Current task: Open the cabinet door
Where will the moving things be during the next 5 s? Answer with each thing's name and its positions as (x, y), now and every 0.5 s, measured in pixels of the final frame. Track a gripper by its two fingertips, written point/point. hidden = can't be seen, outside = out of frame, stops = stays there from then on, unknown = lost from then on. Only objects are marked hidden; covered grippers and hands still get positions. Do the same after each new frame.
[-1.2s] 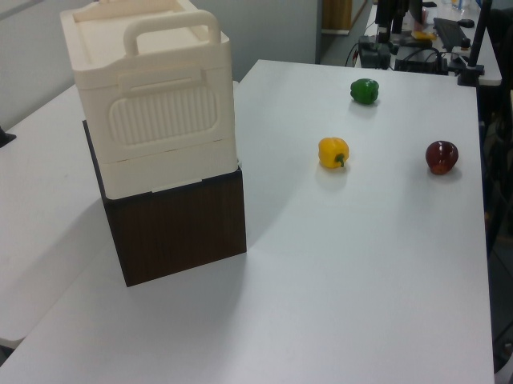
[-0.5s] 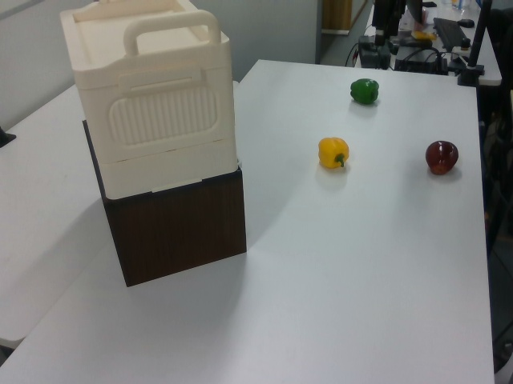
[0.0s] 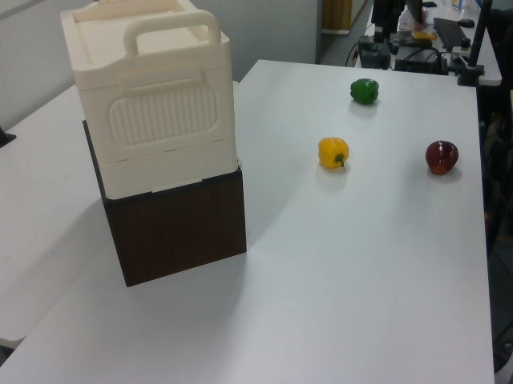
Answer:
cream cabinet door: hidden hidden hidden hidden hidden hidden hidden hidden hidden (232, 78) (241, 72)
gripper: (393, 33)/(380, 43) (374, 32)/(364, 37) (328, 36)/(320, 45) (291, 50)/(287, 61) (268, 58)/(267, 71) (255, 77)/(256, 92) (238, 89)/(238, 100) (232, 98)/(232, 102) (232, 99)/(232, 101) (241, 96)/(241, 99) (288, 80)/(288, 81)

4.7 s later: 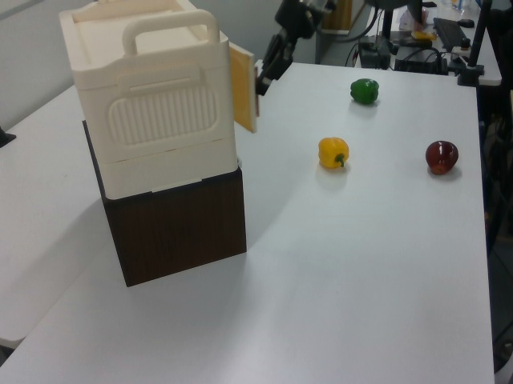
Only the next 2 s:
cream cabinet door: (232, 78) (247, 69) (259, 59) (259, 53) (256, 50)
gripper: (259, 90)/(260, 92) (310, 67)/(310, 71) (348, 46)/(341, 56) (365, 46)/(354, 56) (370, 42)/(358, 54)

